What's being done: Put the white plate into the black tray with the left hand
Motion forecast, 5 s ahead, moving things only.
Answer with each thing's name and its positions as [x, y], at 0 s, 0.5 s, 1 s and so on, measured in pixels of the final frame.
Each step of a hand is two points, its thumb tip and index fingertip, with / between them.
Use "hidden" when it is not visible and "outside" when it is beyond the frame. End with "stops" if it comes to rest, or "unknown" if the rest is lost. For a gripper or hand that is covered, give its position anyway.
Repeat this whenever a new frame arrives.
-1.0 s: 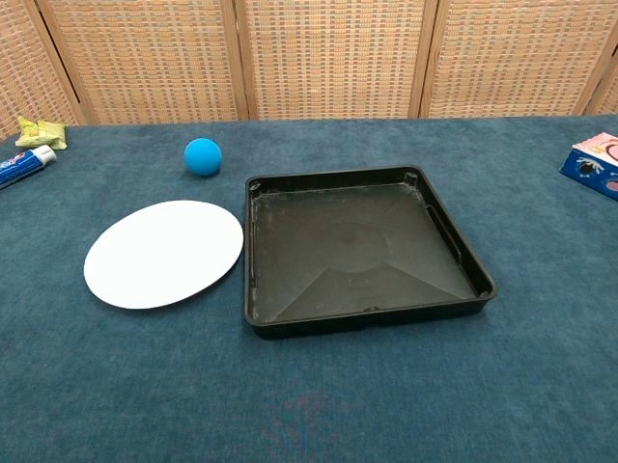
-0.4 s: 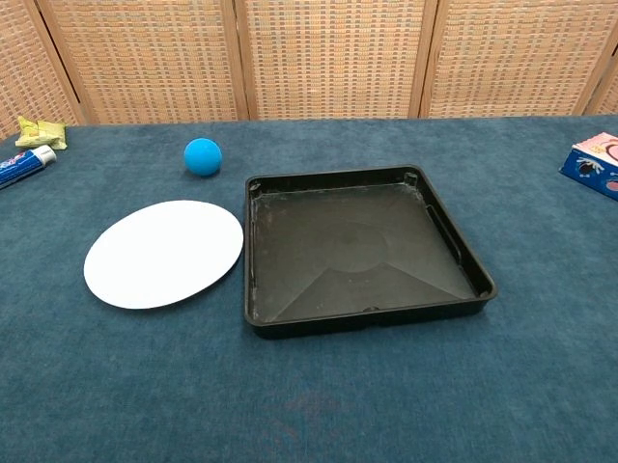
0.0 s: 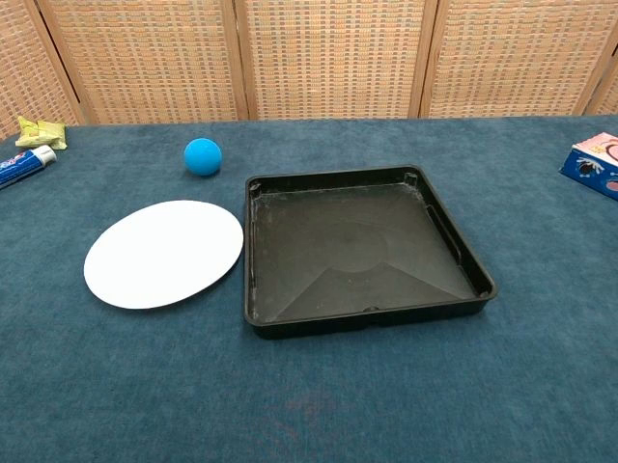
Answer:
white plate: [163, 255] [163, 255] [163, 255] [163, 255] [163, 255] [166, 248] [169, 245] [171, 242] [167, 233] [153, 208] [146, 195]
left robot hand: outside outside [20, 313]/[71, 216] [71, 309]/[117, 206] [105, 313]/[149, 215] [126, 298]/[160, 244] [133, 290]/[157, 260] [130, 269]/[145, 270] [121, 241]/[132, 244] [103, 194]/[116, 196] [102, 169]/[115, 169]

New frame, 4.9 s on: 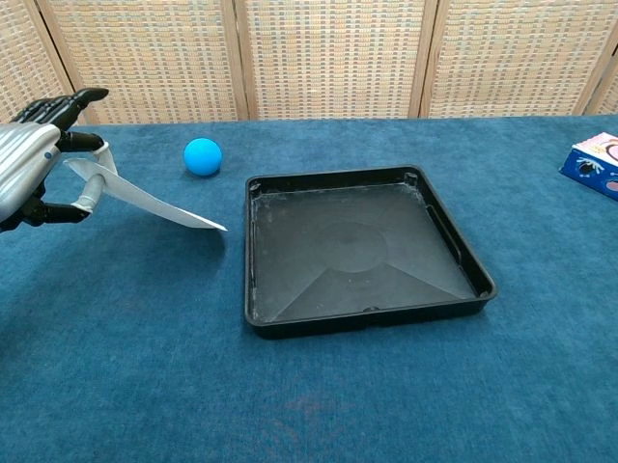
white plate: [145, 200] [152, 178] [189, 139] [247, 109] [319, 118] [373, 141] [373, 173] [341, 212] [330, 229] [341, 233] [357, 231]
left robot hand: [99, 177]/[113, 179] [110, 133]/[123, 129] [151, 91]/[162, 87] [214, 59]/[227, 55] [299, 68]/[310, 66] [361, 93]/[371, 92] [336, 178]/[396, 74] [291, 189]/[359, 75] [265, 212]/[336, 112] [269, 218]/[344, 128] [284, 217]/[361, 135]

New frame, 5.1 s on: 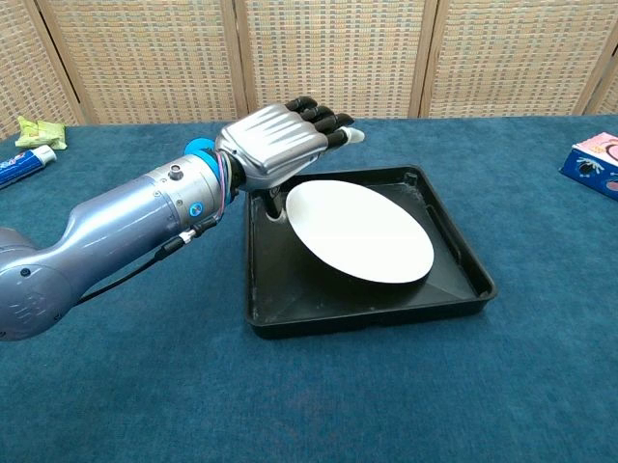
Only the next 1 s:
white plate: [359, 231] [355, 246] [355, 246]
left robot hand: [286, 217]/[363, 137] [235, 220]/[309, 134] [115, 202]/[148, 71]

